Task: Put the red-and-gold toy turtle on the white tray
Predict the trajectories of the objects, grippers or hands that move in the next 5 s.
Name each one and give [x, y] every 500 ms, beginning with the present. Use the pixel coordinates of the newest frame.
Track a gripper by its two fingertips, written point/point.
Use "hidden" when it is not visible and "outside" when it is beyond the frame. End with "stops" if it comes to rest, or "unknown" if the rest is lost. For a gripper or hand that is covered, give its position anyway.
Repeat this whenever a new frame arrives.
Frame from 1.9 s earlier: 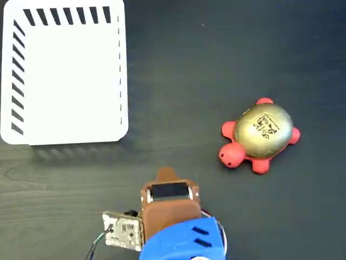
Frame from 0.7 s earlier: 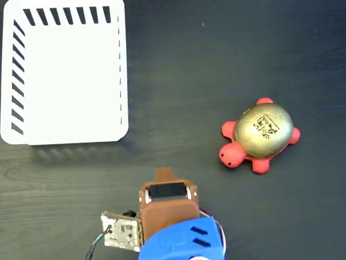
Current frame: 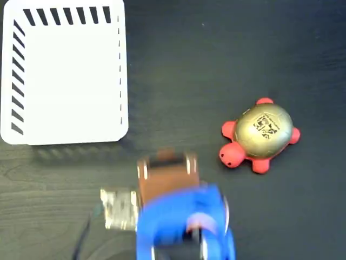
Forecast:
brown robot gripper: [166, 149]/[167, 155] [218, 121]/[221, 126] [245, 107]/[249, 112] [263, 98]/[269, 104] [268, 99]/[278, 110] [273, 100]/[287, 116] [254, 82]/[295, 124] [238, 75]/[300, 133] [237, 83]/[296, 140] [236, 87]/[292, 144] [237, 98]/[287, 150]

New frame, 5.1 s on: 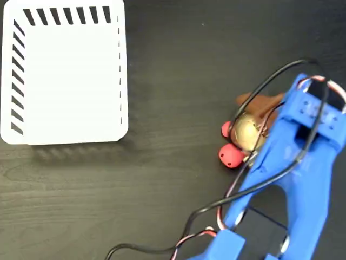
red-and-gold toy turtle: [261, 135] [261, 135] [262, 136] [263, 134] [260, 100] [260, 84] [234, 48] [111, 36] [62, 50] [64, 58] [74, 62]
brown robot gripper: [237, 100]/[286, 151] [240, 99]/[283, 151] [243, 106]/[279, 149] [250, 111]/[278, 148] [249, 77]/[276, 115] [249, 62]/[276, 101] [230, 25]/[243, 67] [101, 15]/[123, 55] [49, 30]/[76, 67] [53, 40]/[78, 76] [62, 45]/[87, 80]

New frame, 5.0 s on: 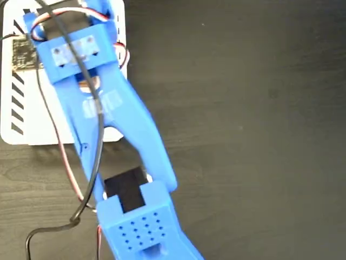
red-and-gold toy turtle: [74, 62] [74, 70] [74, 79] [75, 86] stops
brown robot gripper: [62, 45]/[87, 80] [58, 41]/[86, 79] [53, 36]/[84, 79] [50, 32]/[83, 78] [63, 29]/[86, 62] [75, 25]/[89, 45] [108, 51]/[114, 60] [142, 111]/[145, 119] [164, 156]/[166, 162] [165, 168]/[166, 174] [164, 168]/[165, 174]

